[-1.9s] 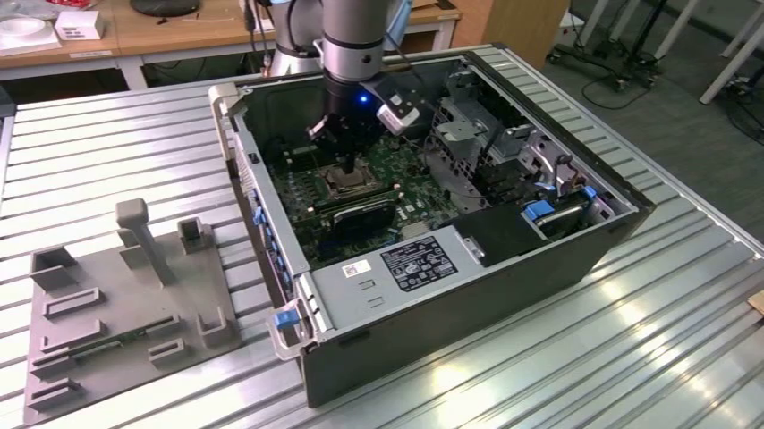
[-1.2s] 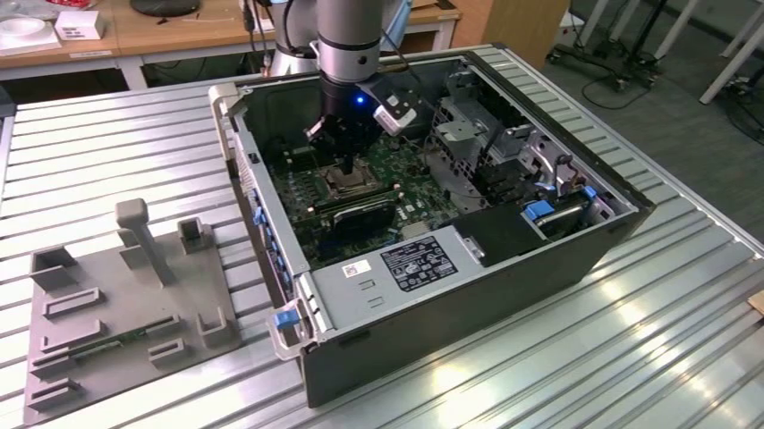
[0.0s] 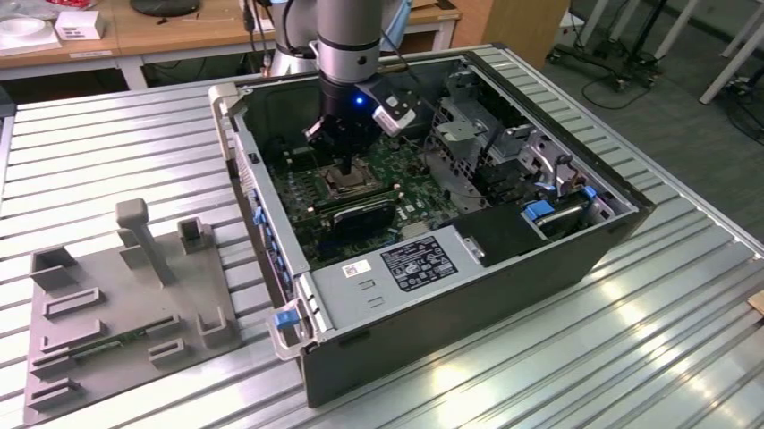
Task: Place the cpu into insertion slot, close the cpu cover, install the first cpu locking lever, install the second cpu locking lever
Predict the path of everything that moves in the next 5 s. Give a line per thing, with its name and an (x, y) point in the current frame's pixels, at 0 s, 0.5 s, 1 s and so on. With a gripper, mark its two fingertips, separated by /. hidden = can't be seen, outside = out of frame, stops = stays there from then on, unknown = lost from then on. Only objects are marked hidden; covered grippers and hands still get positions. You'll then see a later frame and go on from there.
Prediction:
gripper: (346, 174)/(346, 174) (341, 176)/(341, 176) (339, 179)/(339, 179) (338, 180)/(338, 180) (337, 180)/(337, 180) (337, 181)/(337, 181) (337, 184)/(337, 184) stops

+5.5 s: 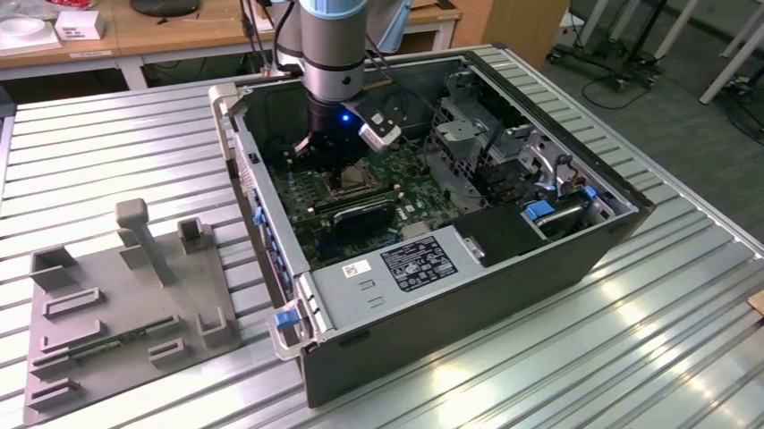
gripper: (336, 187)/(336, 187) (336, 186)/(336, 186) (336, 184)/(336, 184) (336, 182)/(336, 182) (336, 178)/(336, 178) (337, 178)/(336, 178) (339, 177)/(339, 177) (344, 176)/(344, 176) (349, 175)/(349, 175) stops

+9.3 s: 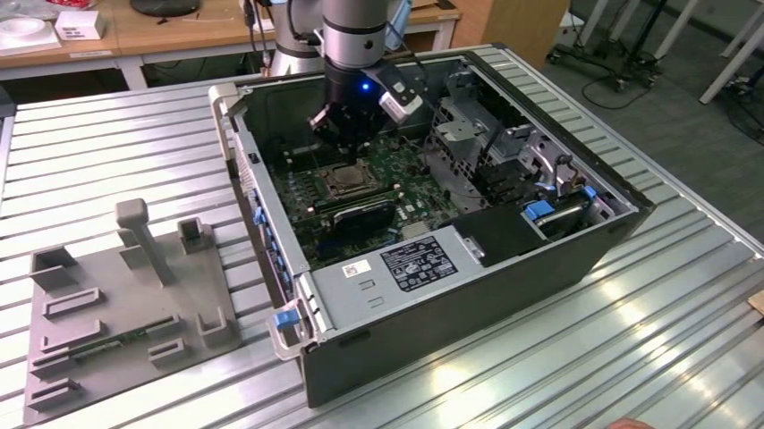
gripper: (351, 165)/(351, 165) (345, 166)/(345, 166) (339, 168)/(339, 168) (339, 167)/(339, 167) (339, 162)/(338, 162) (338, 162)/(338, 162) (330, 164)/(330, 164) (321, 166)/(321, 166) (315, 168)/(315, 168) stops

